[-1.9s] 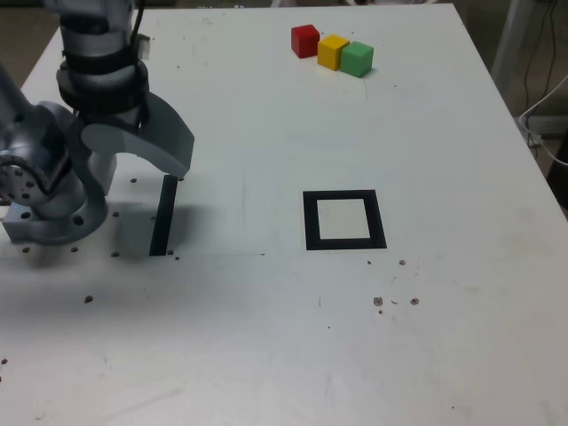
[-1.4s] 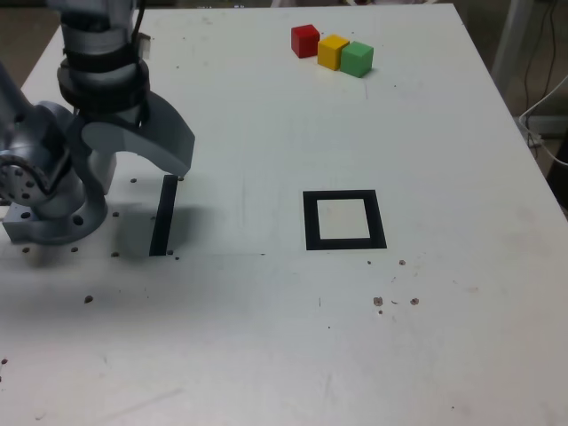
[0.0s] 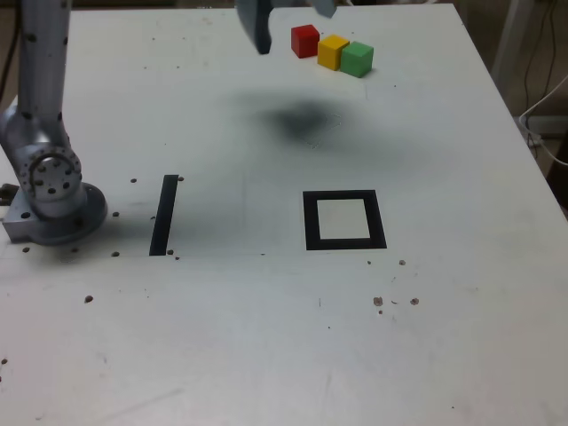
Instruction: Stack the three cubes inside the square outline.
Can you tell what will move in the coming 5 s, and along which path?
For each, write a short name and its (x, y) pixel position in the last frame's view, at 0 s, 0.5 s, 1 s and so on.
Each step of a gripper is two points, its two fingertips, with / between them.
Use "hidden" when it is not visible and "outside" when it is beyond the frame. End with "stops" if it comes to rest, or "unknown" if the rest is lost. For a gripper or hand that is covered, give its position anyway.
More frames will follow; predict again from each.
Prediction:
red cube: (305, 42) (305, 42) (305, 42) (305, 42) (305, 42) (305, 42) (304, 35) (304, 26) (305, 58) (307, 90) (320, 135)
gripper: (325, 32)/(265, 41) (331, 35)/(278, 41) (325, 29)/(277, 36) (335, 30)/(289, 39) (327, 41)/(290, 49) (308, 48)/(292, 52) (308, 47)/(293, 51) (311, 29)/(294, 32) (316, 43)/(295, 43) (318, 91)/(294, 91) (336, 145)/(309, 144)

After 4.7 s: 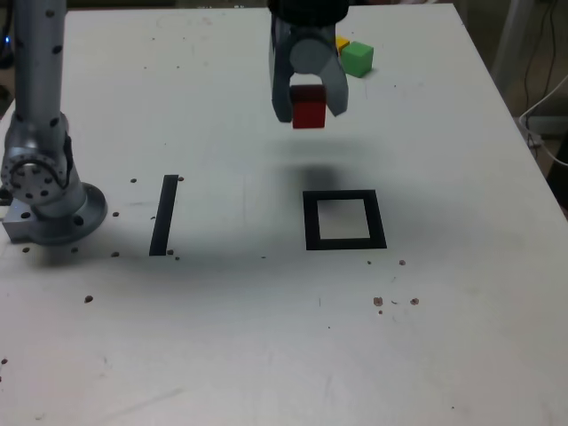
red cube: (308, 106) (328, 154) (335, 191) (340, 206) (342, 211) stops
gripper: (322, 115)/(297, 115) (342, 162)/(315, 162) (348, 198)/(321, 197) (352, 213)/(326, 213) (393, 217)/(326, 217) (389, 200)/(316, 202) (357, 98)/(294, 109) (349, 50)/(297, 64) (351, 39)/(306, 53) (352, 47)/(312, 60) (339, 59)/(318, 66)

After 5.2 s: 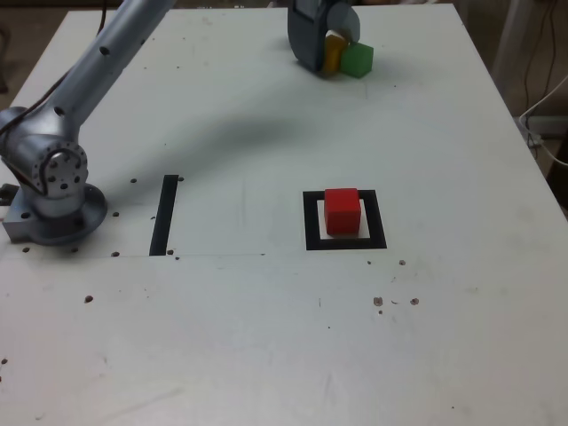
yellow cube: (332, 53) (329, 51) (334, 41) (337, 49) (328, 90) (331, 129) (342, 163) (345, 182) (345, 188) stops
gripper: (332, 59)/(318, 64) (329, 59)/(315, 63) (339, 42)/(323, 47) (348, 39)/(328, 42) (342, 93)/(317, 93) (342, 141)/(314, 140) (355, 172)/(328, 172) (356, 192)/(329, 192) (371, 195)/(330, 195) (393, 193)/(320, 193) (388, 118)/(319, 127)

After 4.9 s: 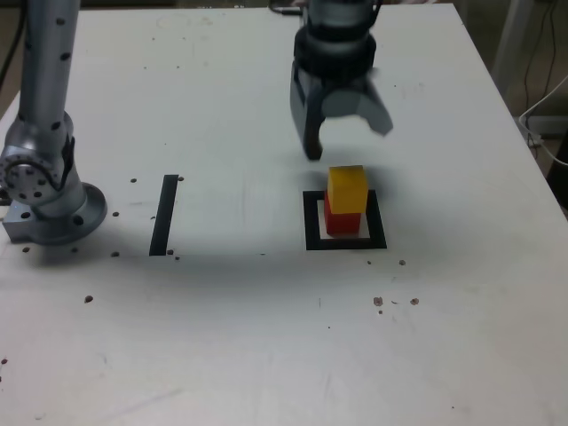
green cube: hidden (359, 60) (359, 60) (359, 60) (359, 60) (356, 61) (351, 61) (349, 50) (340, 60) (332, 98) (338, 138)
gripper: (386, 140)/(315, 147) (376, 64)/(313, 69) (381, 57)/(322, 52) (390, 60)/(334, 54) (385, 72)/(345, 68) (365, 68)/(347, 66) (366, 69)/(348, 66) (367, 56)/(347, 54) (363, 65)/(338, 64) (345, 111)/(318, 110) (360, 156)/(331, 156)

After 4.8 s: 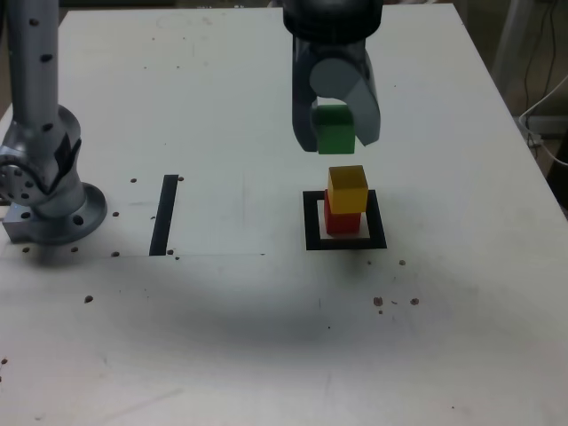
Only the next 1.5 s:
green cube: (335, 130) (344, 151) (351, 162) (352, 164)
gripper: (353, 141)/(324, 140) (366, 167)/(337, 167) (410, 175)/(337, 175) (395, 141)/(310, 146)

